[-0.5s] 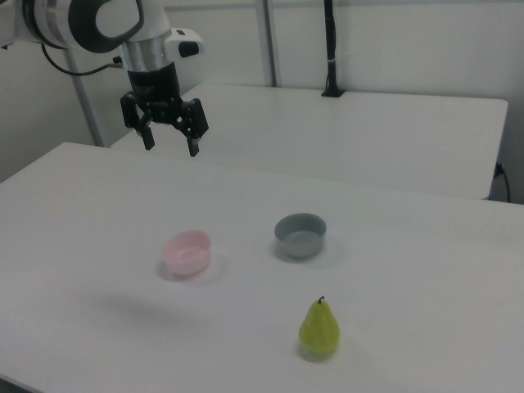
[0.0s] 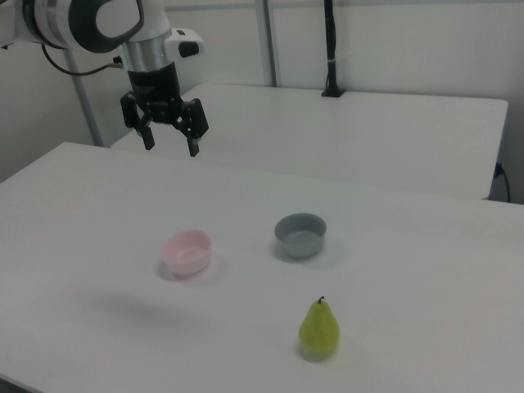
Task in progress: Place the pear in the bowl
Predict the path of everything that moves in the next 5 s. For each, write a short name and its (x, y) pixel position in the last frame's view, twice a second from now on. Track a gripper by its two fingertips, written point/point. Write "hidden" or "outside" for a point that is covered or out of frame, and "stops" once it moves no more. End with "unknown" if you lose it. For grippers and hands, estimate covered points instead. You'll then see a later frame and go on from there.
green pear: (319, 329) (319, 329) (319, 329) (319, 329) (319, 329) (319, 329) (319, 329) (318, 324) (316, 314) (313, 303) (281, 245)
gripper: (195, 154)/(154, 148) (199, 154)/(157, 150) (217, 169)/(169, 170) (263, 209)/(213, 207) (303, 246)/(255, 243) (330, 279)/(282, 276) (342, 302)/(295, 300) (343, 322)/(299, 321) (338, 327)/(307, 326) (332, 309)/(300, 307) (303, 246)/(272, 245)

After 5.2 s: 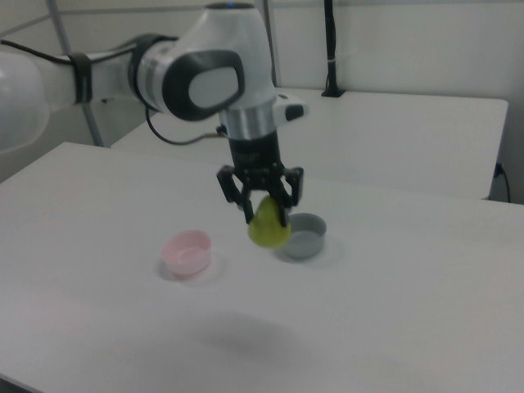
green pear: (269, 223) (211, 191) (180, 184) (182, 206) (185, 229) (187, 239) (188, 243) (189, 247) stops
gripper: (285, 223)/(254, 221) (222, 171)/(193, 169) (184, 183)/(158, 180) (189, 211)/(165, 209) (196, 230)/(173, 229) (198, 242)/(176, 242) (204, 241)/(171, 240) (202, 231)/(170, 229) (195, 200)/(162, 199) (179, 174)/(147, 165) (173, 167)/(136, 157)

